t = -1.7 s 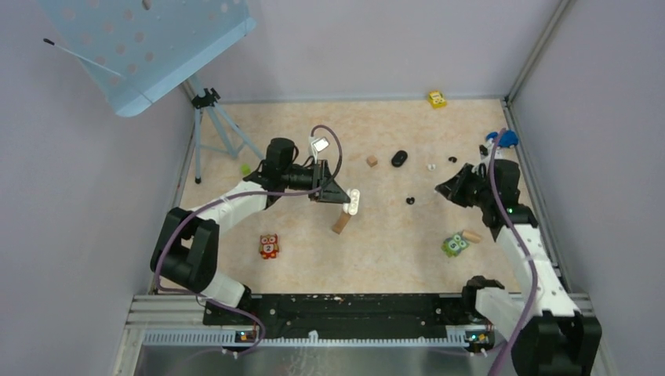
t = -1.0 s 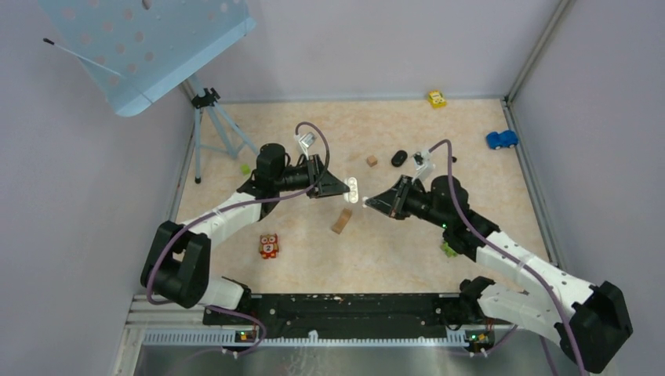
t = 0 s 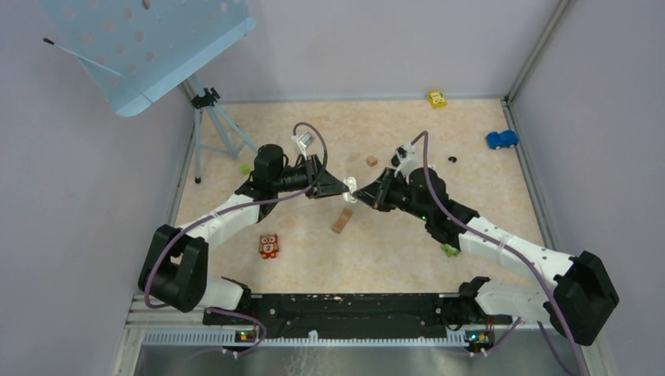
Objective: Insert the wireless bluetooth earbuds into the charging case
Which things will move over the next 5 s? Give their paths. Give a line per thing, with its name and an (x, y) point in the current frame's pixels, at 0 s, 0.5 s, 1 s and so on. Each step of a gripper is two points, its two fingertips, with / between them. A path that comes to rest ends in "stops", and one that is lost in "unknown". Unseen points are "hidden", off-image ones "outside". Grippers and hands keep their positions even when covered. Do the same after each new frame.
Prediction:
white charging case: (350, 189) (349, 190) (349, 191) (349, 192) (348, 192) (348, 195) (348, 199) stops
robot's left gripper: (346, 190)/(348, 188) (345, 190)/(347, 188) (345, 190)/(347, 189) (345, 191)/(347, 190) (345, 191)/(347, 190) (345, 192)/(347, 190) (345, 197)/(347, 195) (344, 201)/(347, 199) stops
robot's right gripper: (354, 193)/(354, 193) (353, 194)/(354, 194) (355, 196)/(356, 196) (352, 195)/(356, 195) (352, 195)/(353, 195) (351, 194)/(353, 194) (376, 181)/(385, 182) (430, 175)/(438, 179) (426, 170)/(435, 172) (424, 162)/(433, 164) (422, 161)/(431, 163)

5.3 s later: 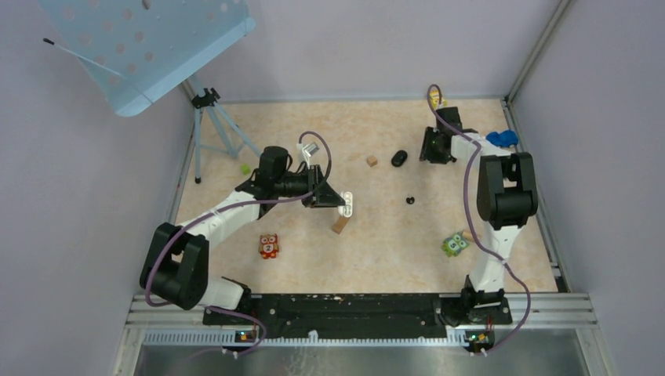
white earbud: (431, 166) (431, 165) (433, 163) (435, 169) (429, 192) (421, 214) (423, 212) (426, 211) (425, 213) (422, 214) (419, 214)
robot's right gripper: (422, 160)/(431, 162) (425, 159)/(435, 161) (432, 160)/(435, 161) (434, 164)/(436, 165) (428, 180)/(431, 181) (421, 210)/(423, 211) (425, 209)/(430, 212) (428, 212)/(430, 213) (426, 210)/(428, 211) (425, 210)/(426, 210) (420, 207)/(420, 207)

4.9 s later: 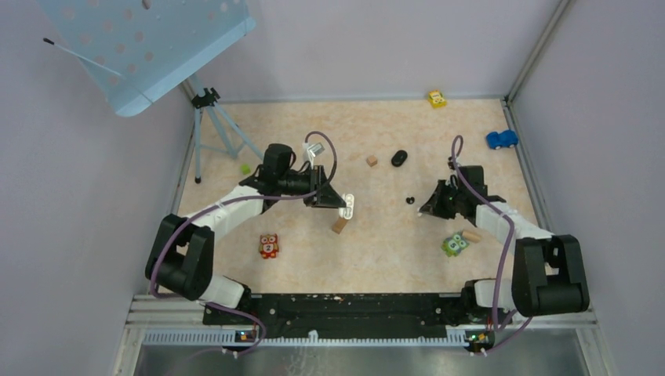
white charging case: (347, 206) (344, 212) (343, 219) (341, 228) (339, 232) (339, 232) stops
white earbud: (419, 214) hidden hidden hidden (353, 227) (351, 229) (347, 232) stops
robot's left gripper: (343, 205)/(346, 204) (340, 211)/(343, 210) (340, 217)/(342, 216) (339, 229)/(341, 227) (336, 229)/(338, 229) (336, 230)/(338, 230) (336, 231)/(338, 230) stops
robot's right gripper: (422, 210)/(422, 210) (399, 199)/(399, 199) (379, 208)/(379, 208) (360, 211)/(360, 211) (356, 224)/(356, 223) (352, 228)/(352, 228) (348, 232)/(348, 232) stops

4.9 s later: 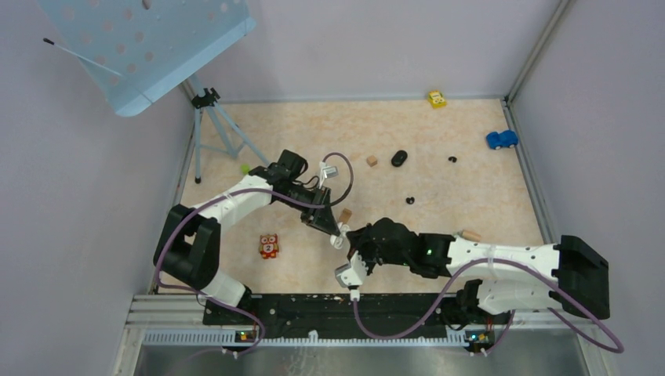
white charging case: (340, 237) (341, 239) (341, 241) (342, 242) (344, 241) (349, 230) (363, 194) (357, 169) stops
robot's left gripper: (337, 234)/(340, 234) (338, 237)/(341, 237) (339, 237)/(342, 237) (340, 238)/(343, 238) (341, 239)/(343, 239) (346, 230)/(348, 230) (359, 187)/(361, 186) (353, 166)/(356, 165) (346, 165)/(356, 161) (332, 164)/(348, 166) (325, 224)/(343, 230)
robot's right gripper: (347, 234)/(347, 234) (348, 237)/(348, 237) (350, 241)/(346, 234) (352, 245)/(344, 230) (351, 238)/(348, 218) (364, 215)/(382, 189) (392, 175)/(413, 183) (411, 196)/(430, 209) (417, 204)/(439, 219) (416, 188)/(440, 202) (403, 151)/(426, 162)

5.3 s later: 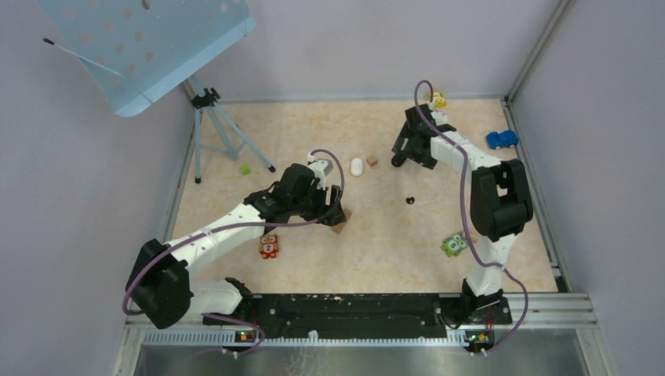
black charging case: (399, 158) (402, 160) (406, 167) (394, 189) (379, 219) hidden hidden hidden hidden hidden (374, 238)
robot's left gripper: (326, 214)/(345, 218) (325, 212)/(345, 216) (324, 214)/(344, 218) (321, 206)/(346, 205) (323, 213)/(343, 205) (326, 215)/(345, 207) (327, 217)/(346, 209) (332, 218)/(350, 211) stops
robot's right gripper: (398, 154)/(421, 164) (395, 161)/(412, 167) (398, 161)/(408, 164) (395, 188)/(406, 189) (373, 229)/(384, 228) (369, 234)/(386, 232) (362, 243)/(379, 236) (355, 245)/(375, 240) (357, 243)/(377, 241) (360, 235)/(375, 236) (373, 238)/(383, 237)

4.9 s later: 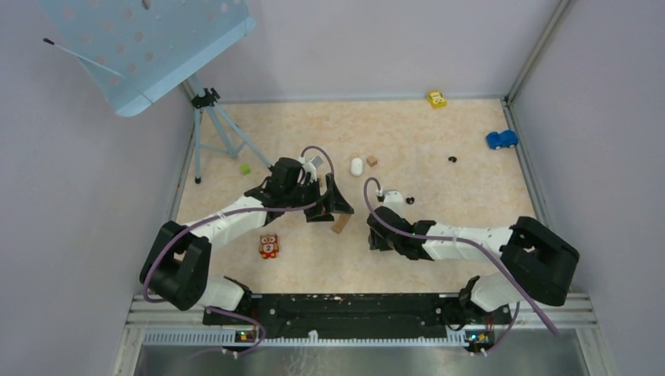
black charging case: (374, 240) (373, 231) (371, 227) (371, 224) (373, 219) (375, 204) stops
robot's left gripper: (335, 218)/(353, 211) (355, 220)/(369, 211) (360, 215)/(369, 208) (366, 225)/(372, 222) (370, 221)/(371, 220) (372, 206)/(372, 206) (373, 202)/(374, 201) stops
robot's right gripper: (371, 238)/(382, 237) (370, 226)/(380, 223) (368, 228)/(377, 225) (367, 228)/(376, 225) (364, 216)/(386, 212) (379, 203)/(387, 206) (379, 204)/(379, 206) (382, 204)/(381, 205) (380, 203)/(378, 207) (378, 199)/(377, 202) (376, 200)/(376, 201)

